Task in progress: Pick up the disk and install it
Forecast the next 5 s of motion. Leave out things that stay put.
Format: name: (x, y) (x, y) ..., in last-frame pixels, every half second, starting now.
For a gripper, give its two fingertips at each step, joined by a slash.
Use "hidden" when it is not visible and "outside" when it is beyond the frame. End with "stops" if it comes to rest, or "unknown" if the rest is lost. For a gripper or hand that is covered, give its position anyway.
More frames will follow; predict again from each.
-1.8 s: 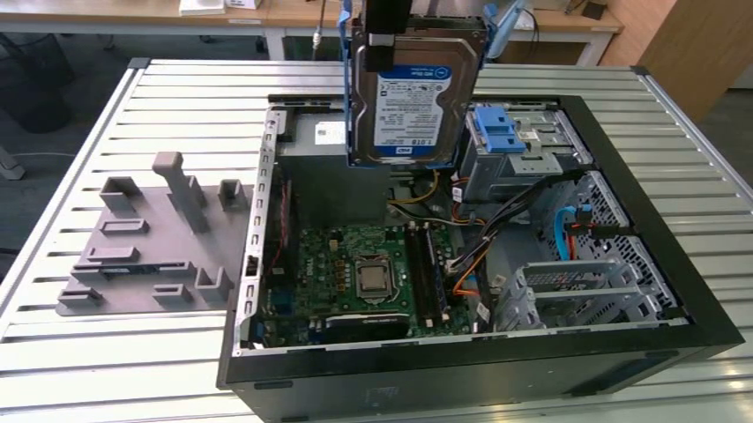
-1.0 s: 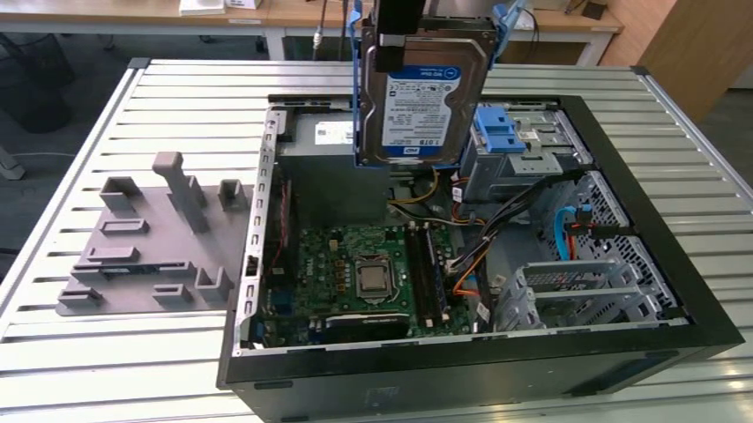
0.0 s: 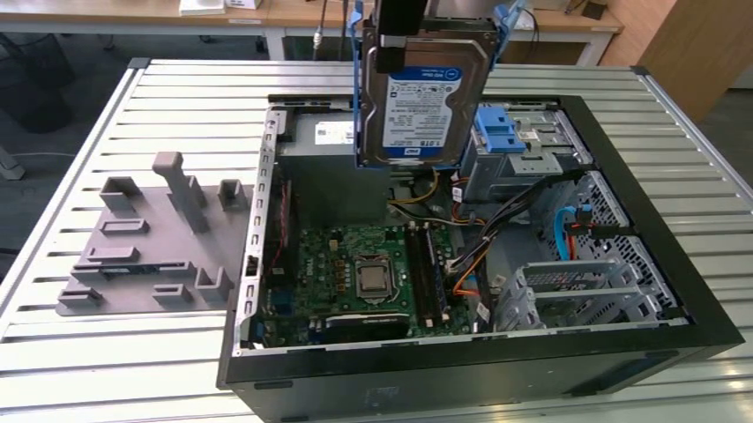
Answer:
hard drive in blue caddy: (422, 95) (425, 102) (428, 111) (432, 118) (437, 124) (442, 129) (447, 135) (452, 142) (458, 148) (463, 154) (468, 160)
black two-finger gripper: (389, 72)/(389, 60) (391, 79)/(391, 67) (392, 89)/(392, 76) (396, 96)/(395, 83) (400, 102)/(399, 88) (404, 107)/(403, 93) (409, 114)/(408, 99) (413, 121)/(412, 106) (418, 129)/(417, 114) (423, 136)/(422, 120) (428, 142)/(426, 127)

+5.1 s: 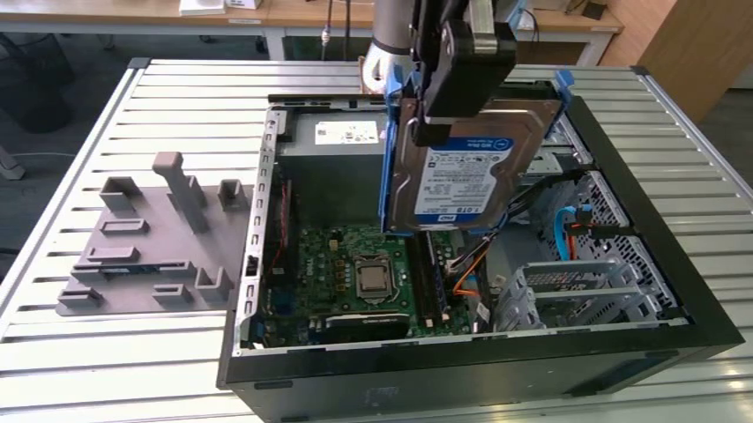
hard drive in blue caddy: (469, 161) (475, 164) (481, 167) (487, 170) (496, 176) (506, 183) (516, 190) (526, 196) (534, 197) (541, 197) (544, 202)
black two-finger gripper: (429, 143)/(427, 128) (437, 147)/(434, 131) (444, 150)/(441, 134) (451, 154)/(448, 137) (461, 161)/(457, 144) (472, 171)/(468, 154) (483, 180)/(479, 163) (493, 188)/(489, 171) (502, 190)/(497, 172) (510, 191)/(504, 174) (516, 200)/(510, 181)

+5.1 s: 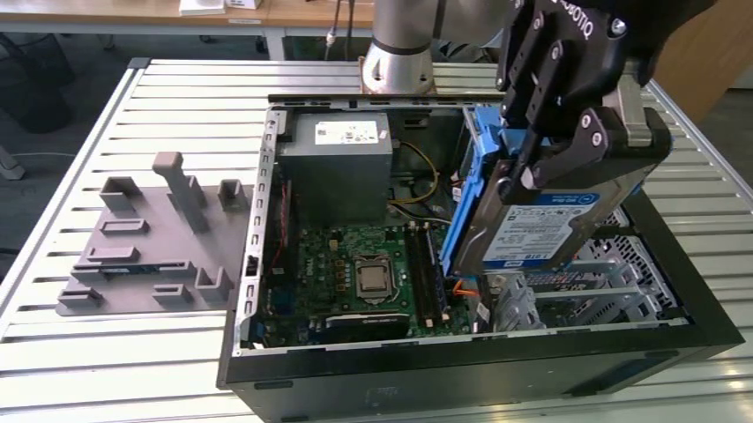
hard drive in blue caddy: (545, 203) (563, 206) (581, 208) (590, 211) (605, 214) (623, 215) (632, 215) (635, 215) stops
black two-finger gripper: (516, 202)/(511, 183) (539, 205)/(533, 187) (562, 207)/(555, 188) (573, 211)/(565, 192) (588, 214)/(580, 195) (611, 215)/(602, 196) (622, 215)/(613, 196) (626, 215)/(617, 196) (629, 214)/(620, 196) stops

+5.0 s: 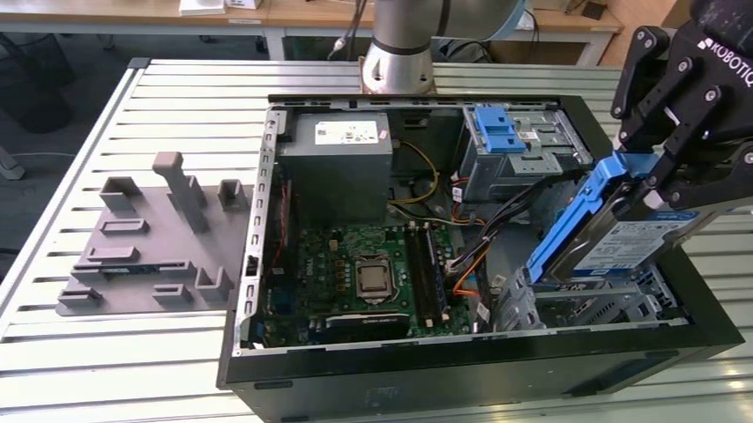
hard drive in blue caddy: (639, 220) (638, 222) (637, 223) (635, 223) (635, 224) (633, 225) (631, 228) (629, 230) (626, 233) (623, 236) (620, 239)
black two-finger gripper: (629, 220)/(620, 201) (629, 221)/(619, 203) (627, 222)/(618, 203) (626, 222)/(616, 203) (625, 223)/(616, 204) (624, 224)/(614, 206) (622, 226)/(612, 209) (619, 230)/(610, 212) (616, 233)/(607, 216) (613, 237)/(604, 219) (610, 240)/(602, 223)

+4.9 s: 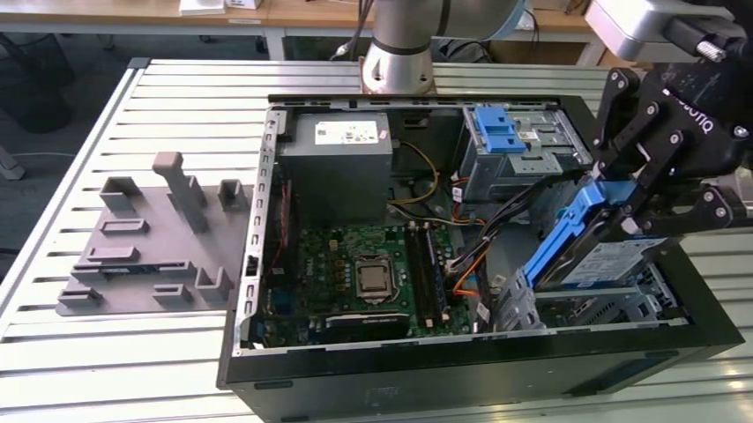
hard drive in blue caddy: (621, 239) (617, 243) (613, 247) (609, 251) (605, 255) (601, 258) (598, 261) (595, 264) (593, 266) stops
black two-finger gripper: (611, 240)/(602, 222) (607, 244)/(598, 226) (602, 248)/(594, 231) (599, 252)/(590, 236) (595, 256)/(587, 240) (592, 260)/(584, 244) (589, 264)/(582, 247) (586, 267)/(579, 250) (584, 269)/(577, 253) (582, 271)/(575, 256) (580, 274)/(573, 259)

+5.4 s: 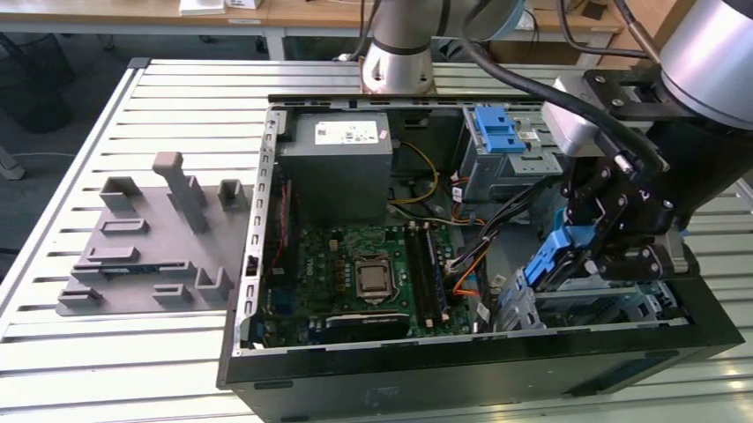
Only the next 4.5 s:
hard drive in blue caddy: (587, 273) (585, 275) (581, 279) (573, 287) (566, 294) (561, 298) stops

